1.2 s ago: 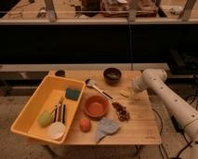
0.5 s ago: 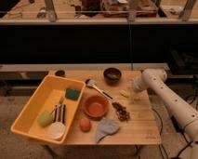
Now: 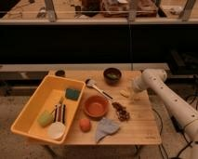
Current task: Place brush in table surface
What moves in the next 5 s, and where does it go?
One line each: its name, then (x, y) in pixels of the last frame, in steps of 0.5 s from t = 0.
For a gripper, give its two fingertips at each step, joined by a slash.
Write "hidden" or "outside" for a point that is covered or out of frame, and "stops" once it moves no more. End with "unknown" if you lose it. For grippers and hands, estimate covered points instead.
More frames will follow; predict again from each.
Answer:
robot's right gripper: (129, 97)/(128, 80) (129, 97)/(128, 80) (129, 97)/(128, 80) (128, 97)/(128, 80) (121, 90)/(122, 72) (108, 83)/(110, 65) (106, 81)/(109, 63) (99, 85)/(101, 69) (93, 90)/(95, 75) (91, 91)/(96, 77) (90, 92)/(97, 79)

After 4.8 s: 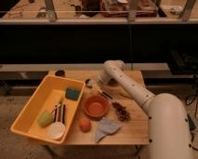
white and black dish brush: (98, 89) (98, 89) (98, 89) (98, 89) (98, 88) (100, 82) (102, 71) (104, 64) (105, 67) (102, 77) (99, 85)
robot's right gripper: (91, 91)/(97, 78) (91, 93)/(98, 80) (93, 91)/(96, 84) (94, 89)/(95, 86) (94, 89)/(96, 86) (95, 82)/(97, 78) (97, 71)/(98, 67) (102, 63)/(102, 59) (101, 67)/(102, 63) (98, 78)/(98, 74) (93, 88)/(95, 80)

